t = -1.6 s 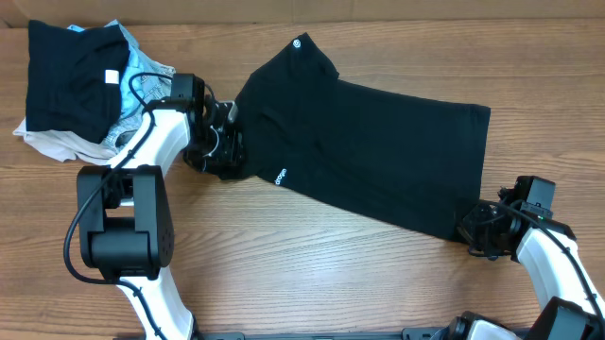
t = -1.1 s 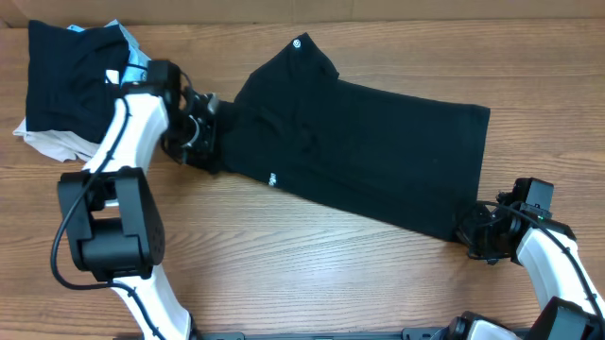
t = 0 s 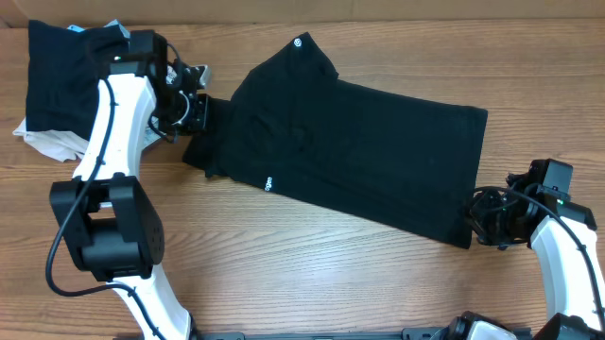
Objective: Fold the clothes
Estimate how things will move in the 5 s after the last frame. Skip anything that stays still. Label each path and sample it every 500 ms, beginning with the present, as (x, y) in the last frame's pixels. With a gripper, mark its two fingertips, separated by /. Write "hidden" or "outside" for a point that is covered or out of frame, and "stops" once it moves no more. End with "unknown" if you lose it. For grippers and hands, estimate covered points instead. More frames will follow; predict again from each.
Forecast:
black t-shirt: (345, 145) (331, 151) (317, 156) (308, 160) (308, 160) (310, 161) (322, 169) (340, 174) stops
robot's left gripper: (215, 130)/(215, 130) (227, 181)/(227, 181) (186, 212)/(186, 212) (191, 142)/(205, 139) (202, 139)/(222, 138) (204, 141)/(224, 140) (204, 143)/(225, 142) (228, 72)/(259, 73) (248, 48)/(276, 52) (265, 59)/(292, 64) (274, 68)/(300, 73)
robot's right gripper: (460, 212)/(467, 219) (451, 230)/(456, 235) (459, 246)/(463, 252) (457, 145)/(468, 154) (417, 203)/(437, 225) (424, 210)/(440, 222) (472, 225)/(475, 228) (501, 113)/(521, 133) (472, 121)/(491, 139) (472, 126)/(485, 139) (472, 129)/(484, 140)

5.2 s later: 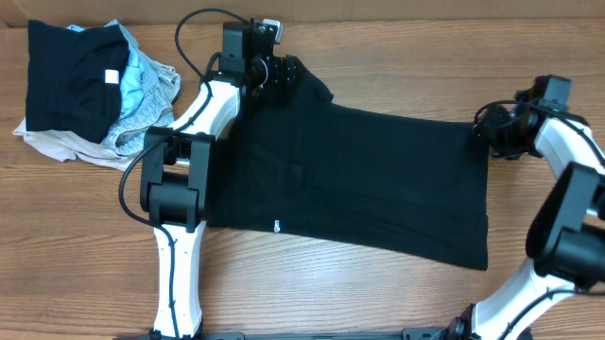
black t-shirt: (340, 174) (340, 174) (340, 174) (339, 173) (340, 176) (340, 185) (338, 196) stops
robot's left gripper: (274, 58)/(300, 64) (285, 68)/(291, 69) (285, 60)/(285, 60) (275, 59)/(276, 59) (273, 74)/(273, 74) (251, 102)/(252, 102) (246, 128)/(246, 128) (233, 164)/(233, 164) (224, 169)/(236, 169) stops
robot's right gripper: (472, 128)/(490, 142) (485, 112)/(507, 130) (483, 118)/(509, 136) (476, 124)/(491, 134) (482, 134)/(483, 134) (484, 164)/(485, 164) (493, 204)/(493, 204) (492, 213)/(493, 213) (478, 197)/(504, 218) (462, 220)/(478, 240) (464, 231)/(465, 232)

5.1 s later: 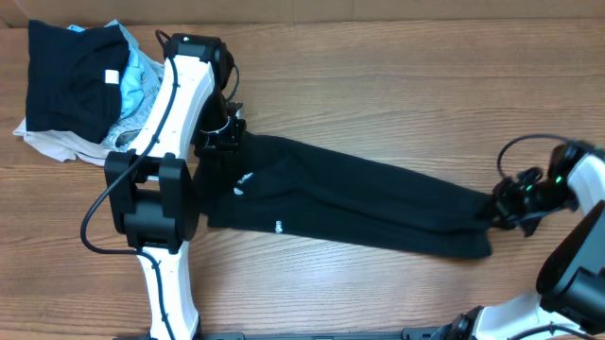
black t-shirt: (337, 196) (333, 193) (328, 190) (327, 190) (327, 190) (331, 190) (340, 192) (341, 193) (339, 194) (338, 197) (324, 179)
robot's left gripper: (220, 168)/(234, 169) (217, 167)/(231, 167) (217, 167)/(231, 167) (210, 161)/(227, 161) (199, 156)/(240, 152) (239, 185)/(270, 178) (258, 192)/(275, 190) (228, 191)/(248, 181) (264, 194)/(287, 189) (266, 213)/(270, 211) (251, 144)/(257, 143)
robot's right gripper: (476, 221)/(477, 222) (477, 187)/(478, 188) (389, 183)/(391, 183) (393, 179)/(397, 181) (352, 206)/(352, 206) (377, 200)/(381, 202) (385, 194)/(390, 196) (386, 207)/(391, 209) (387, 210)/(389, 211) (389, 212)/(389, 212) (400, 185)/(400, 185)

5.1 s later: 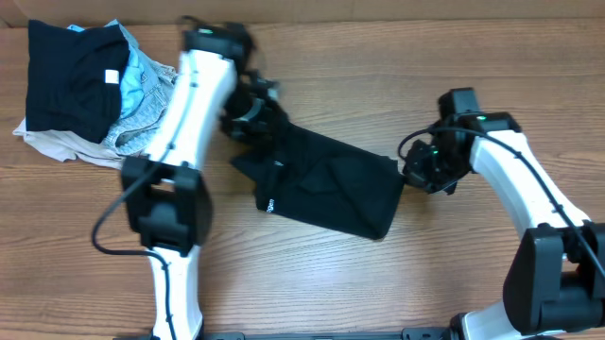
robot's left gripper: (264, 147)/(270, 147) (270, 158)/(276, 159) (252, 156)/(258, 156) (248, 154)/(253, 154) (247, 153)/(252, 154) (247, 151)/(254, 152) (247, 151)/(254, 152) (248, 150)/(256, 151) (260, 152)/(268, 153) (310, 160)/(318, 163) (247, 142)/(287, 142)
robot's right gripper: (405, 183)/(405, 184) (352, 202)/(366, 205) (363, 177)/(389, 181) (367, 182)/(374, 183) (317, 207)/(327, 204) (372, 181)/(391, 182) (356, 196)/(357, 196) (319, 217)/(335, 211) (375, 194)/(379, 195) (426, 181)/(436, 186) (413, 175)/(435, 186)

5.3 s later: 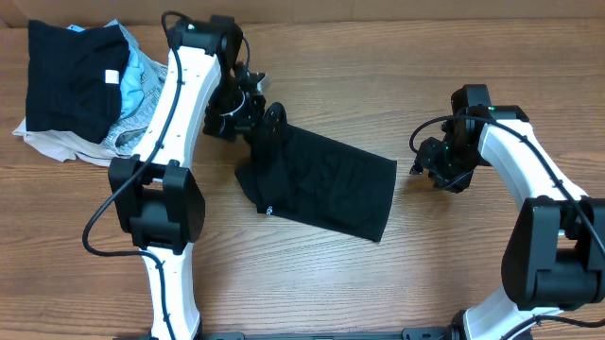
black t-shirt: (319, 177) (319, 178) (329, 174) (345, 187) (354, 184) (356, 185) (351, 185) (346, 186) (343, 185) (345, 185) (233, 127)
robot's left gripper: (236, 140)/(278, 142) (266, 159)/(279, 159) (290, 137)/(291, 137) (347, 170)/(347, 171) (377, 190)/(390, 196) (357, 153)/(362, 154) (320, 217)/(321, 217) (286, 191)/(292, 192) (288, 172)/(325, 172) (325, 189)/(331, 188) (289, 126)/(292, 125)
robot's right gripper: (413, 174)/(435, 185) (412, 174)/(435, 185) (411, 173)/(438, 186) (424, 171)/(450, 185) (424, 171)/(451, 186) (417, 170)/(441, 184) (392, 173)/(408, 185) (356, 177)/(359, 179) (355, 199)/(359, 203) (355, 199)/(359, 203) (369, 183)/(376, 188)

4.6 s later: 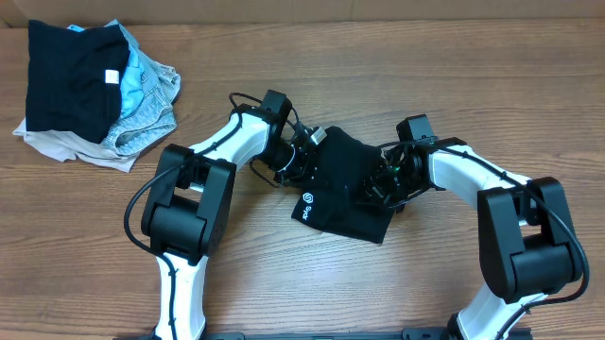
black t-shirt: (346, 185) (216, 117) (86, 50) (84, 51) (89, 60) stops
robot's left gripper: (327, 187)/(329, 187) (265, 92)/(269, 91) (67, 33)/(70, 30) (107, 9)/(110, 6) (36, 70)/(71, 43) (35, 31)/(91, 20) (93, 54)/(165, 66) stops
robot's right gripper: (354, 199)/(359, 203) (372, 177)/(379, 182) (375, 173)/(383, 177) (377, 175)/(385, 180) (378, 176)/(386, 181) (392, 140)/(404, 144) (409, 119)/(458, 114) (413, 132)/(464, 130) (445, 187)/(508, 167) (416, 205)/(468, 189) (411, 204)/(461, 186)

